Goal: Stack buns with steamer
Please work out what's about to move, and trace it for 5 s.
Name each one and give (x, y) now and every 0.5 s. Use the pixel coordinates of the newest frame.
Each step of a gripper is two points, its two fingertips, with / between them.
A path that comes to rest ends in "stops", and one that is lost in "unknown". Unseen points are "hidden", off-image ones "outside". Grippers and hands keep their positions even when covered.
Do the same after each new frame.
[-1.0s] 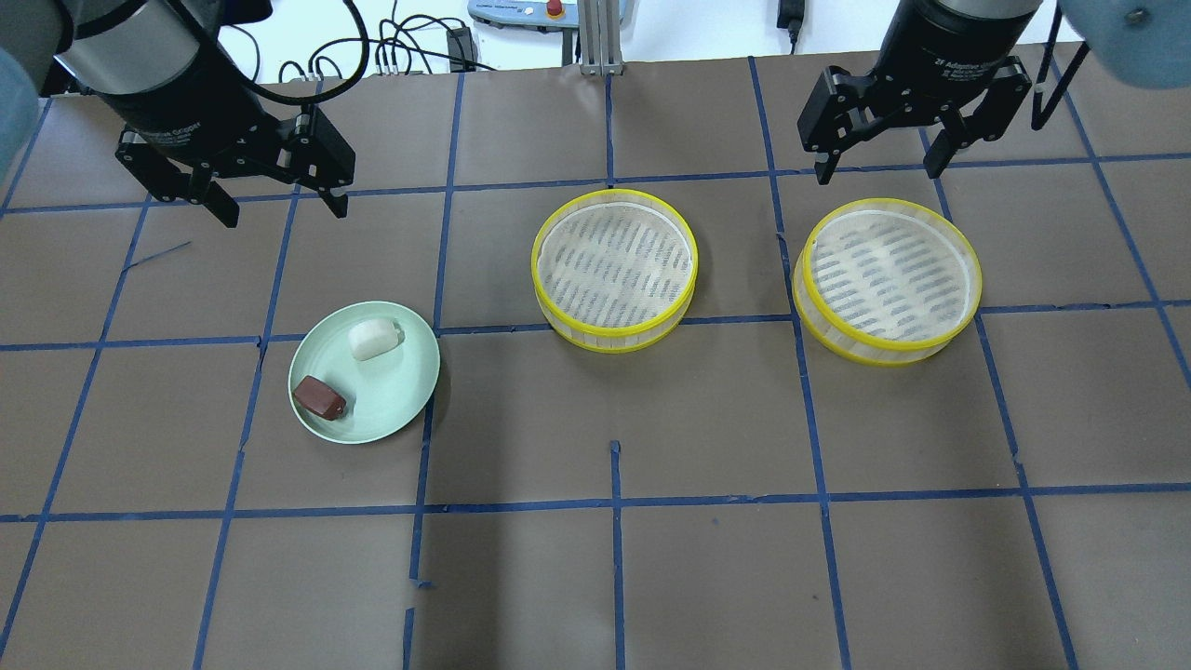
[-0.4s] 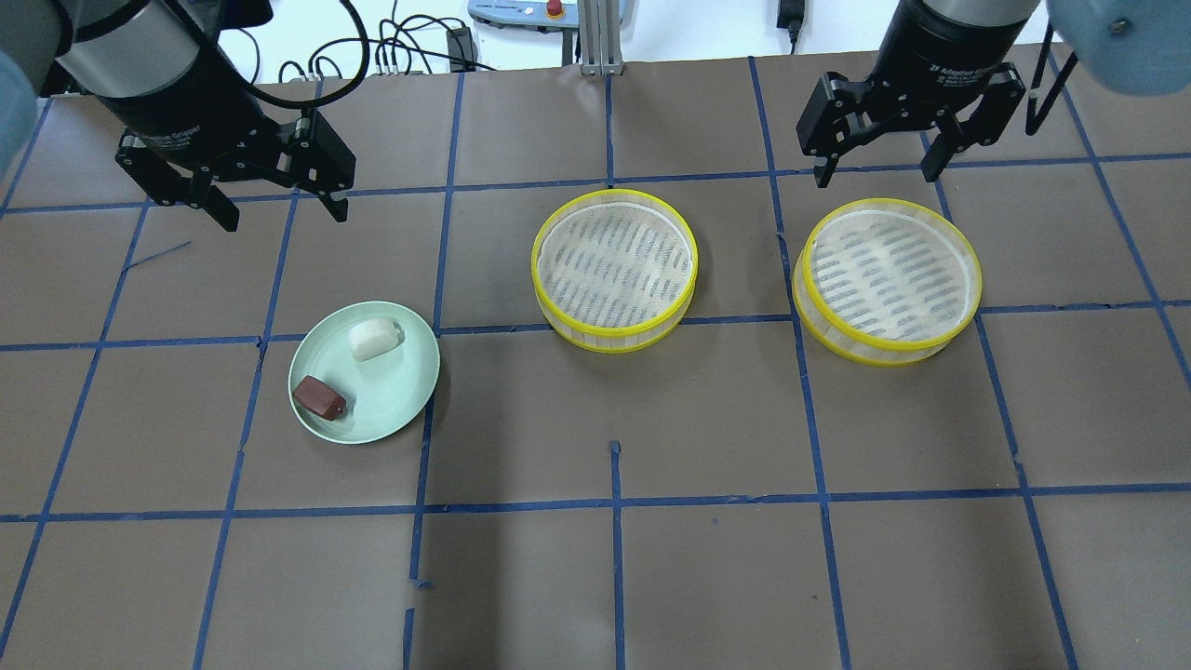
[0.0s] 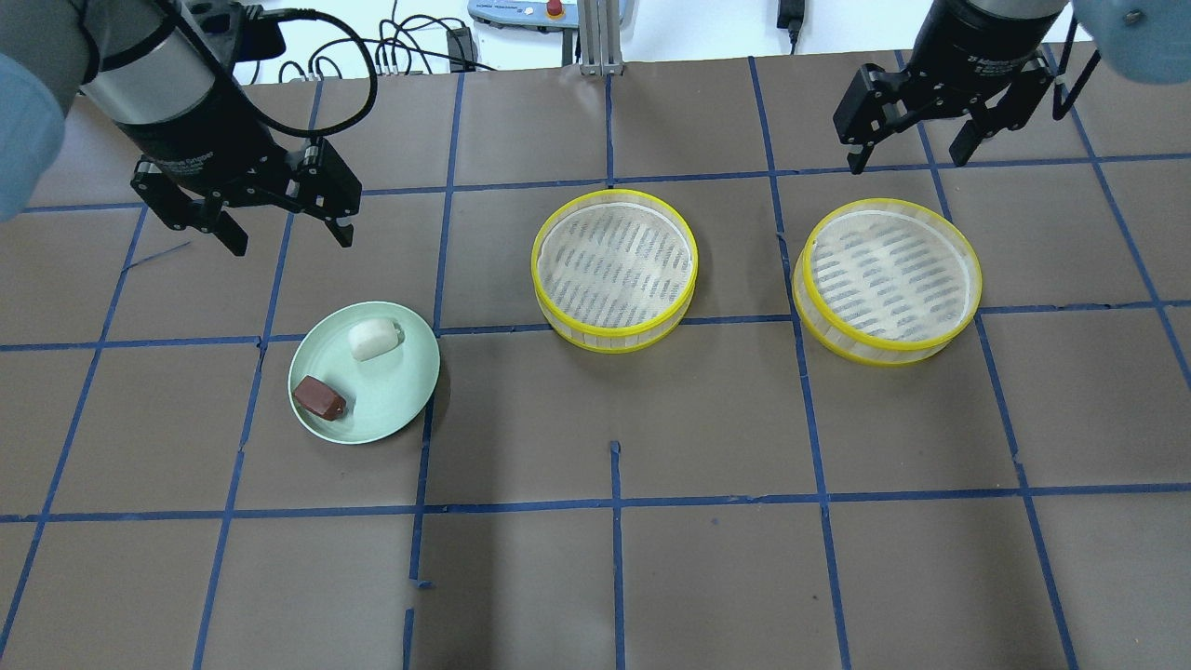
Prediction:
white bun: (374, 337) (374, 337) (374, 337) (375, 336) (382, 331) (452, 287) (538, 258) (632, 236) (663, 229) hidden hidden
yellow-rimmed steamer basket: (888, 281) (888, 281) (888, 281) (888, 281) (888, 281) (888, 281) (888, 261) (889, 231) (811, 205) (720, 207) (631, 234)
robot's left gripper: (250, 248)/(346, 240) (306, 352)/(388, 347) (325, 346)/(396, 348) (352, 343)/(413, 343) (374, 338)/(393, 338) (422, 301)/(426, 299) (560, 242)/(563, 238) (580, 249)/(601, 218) (426, 290)/(490, 271) (285, 360)/(359, 370) (281, 383)/(351, 385)
robot's right gripper: (855, 167)/(949, 160) (915, 185)/(996, 176) (952, 238)/(1025, 233) (938, 269)/(1006, 264) (933, 271)/(998, 265) (956, 266)/(974, 263) (975, 242)/(981, 241) (986, 212)/(992, 211) (892, 194)/(899, 194) (751, 222)/(758, 222) (712, 232)/(719, 233)

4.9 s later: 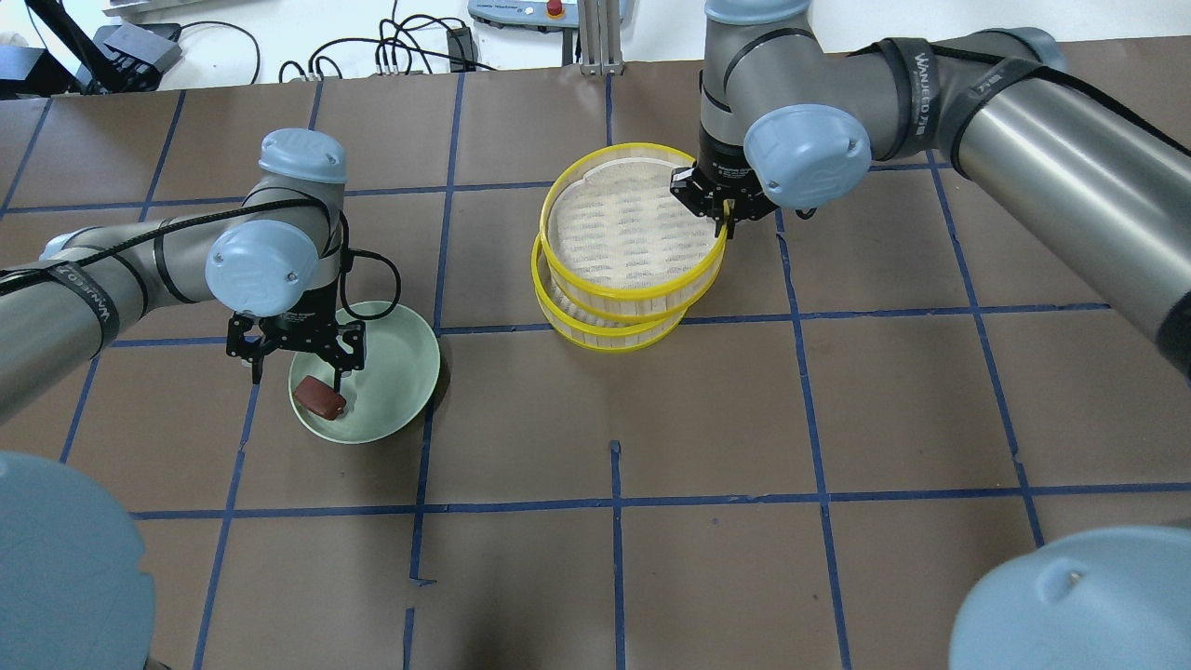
brown bun: (320, 396) (320, 396) (364, 361) (415, 321) (486, 251) (575, 189) (616, 194) stops
robot's left gripper: (275, 382)/(346, 385) (287, 389)/(346, 390) (292, 393)/(302, 394) (367, 352)/(372, 351) (475, 254)/(478, 250) (571, 186)/(576, 173) (546, 206)/(581, 148) (415, 215)/(488, 178) (283, 239)/(380, 219) (251, 242)/(352, 227) (248, 247)/(350, 231)
robot's right gripper: (715, 232)/(721, 232) (706, 240)/(712, 240) (704, 245)/(710, 246) (704, 246)/(710, 247) (691, 251)/(708, 253) (683, 230)/(724, 236) (748, 175)/(796, 182) (817, 138)/(888, 147) (842, 156)/(931, 155) (841, 162)/(947, 158) (841, 164)/(947, 159)

